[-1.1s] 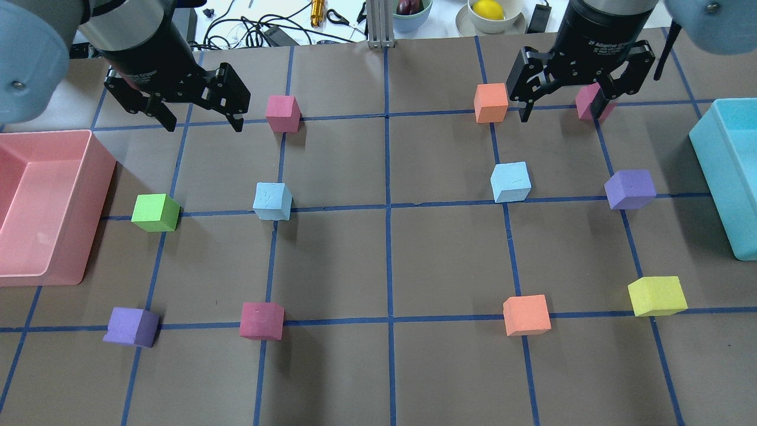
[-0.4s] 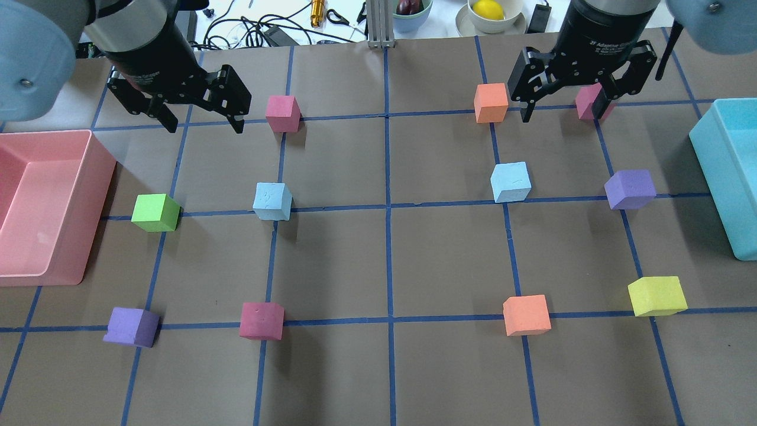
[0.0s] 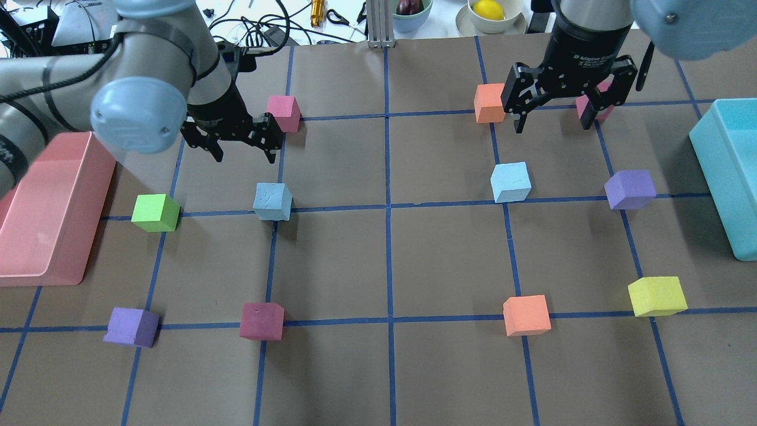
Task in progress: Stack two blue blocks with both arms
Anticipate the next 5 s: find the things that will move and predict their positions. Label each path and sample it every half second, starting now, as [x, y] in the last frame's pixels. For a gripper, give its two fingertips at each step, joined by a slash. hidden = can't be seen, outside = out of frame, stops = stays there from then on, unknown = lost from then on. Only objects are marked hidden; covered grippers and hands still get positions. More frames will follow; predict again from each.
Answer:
light blue block: [272, 201] [272, 201] [272, 201] [272, 201] [273, 202] [275, 200] [272, 194] [269, 185] [267, 177] [276, 162] [302, 141]
light blue block: [511, 182] [511, 182] [511, 182] [511, 182] [509, 175] [478, 155] [429, 147] [413, 154] [397, 161] [388, 166] [388, 166]
robot's left gripper: [222, 158]/[270, 159] [244, 189]/[286, 190] [250, 196]/[291, 197] [253, 198]/[293, 199] [259, 201]/[289, 202] [264, 200]/[284, 201] [261, 194]/[281, 195] [254, 185]/[274, 186] [253, 171]/[274, 172] [259, 153]/[280, 153] [300, 131]/[322, 128]
robot's right gripper: [521, 126]/[583, 123] [507, 137]/[559, 135] [495, 169]/[538, 168] [490, 178]/[532, 175] [496, 178]/[524, 175] [471, 146]/[497, 145] [407, 143]/[432, 143] [381, 159]/[405, 159] [374, 161]/[405, 161] [393, 134]/[436, 135] [463, 114]/[514, 116]

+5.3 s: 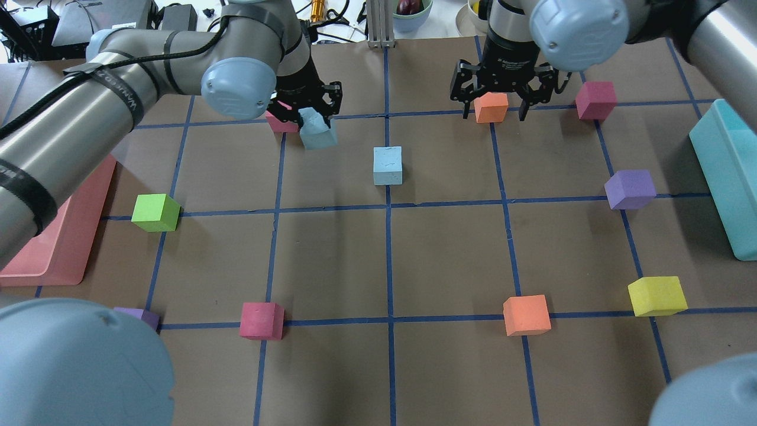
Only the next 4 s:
light blue block: [317, 129] [356, 135] [385, 142] [387, 148] stops
robot's left gripper: [333, 124]/[355, 120] [363, 134]/[385, 130] [374, 143]/[396, 140] [375, 148]/[396, 145] [375, 152]/[396, 149] [366, 149]/[404, 143] [337, 134]/[382, 126] [228, 114]/[278, 111] [172, 105]/[230, 107]
robot's right gripper: [484, 112]/[538, 116] [498, 105]/[556, 111] [503, 110]/[562, 115] [512, 116]/[572, 116] [525, 122]/[587, 129] [529, 141]/[592, 149] [531, 139]/[595, 146] [536, 134]/[601, 141] [534, 132]/[599, 139]

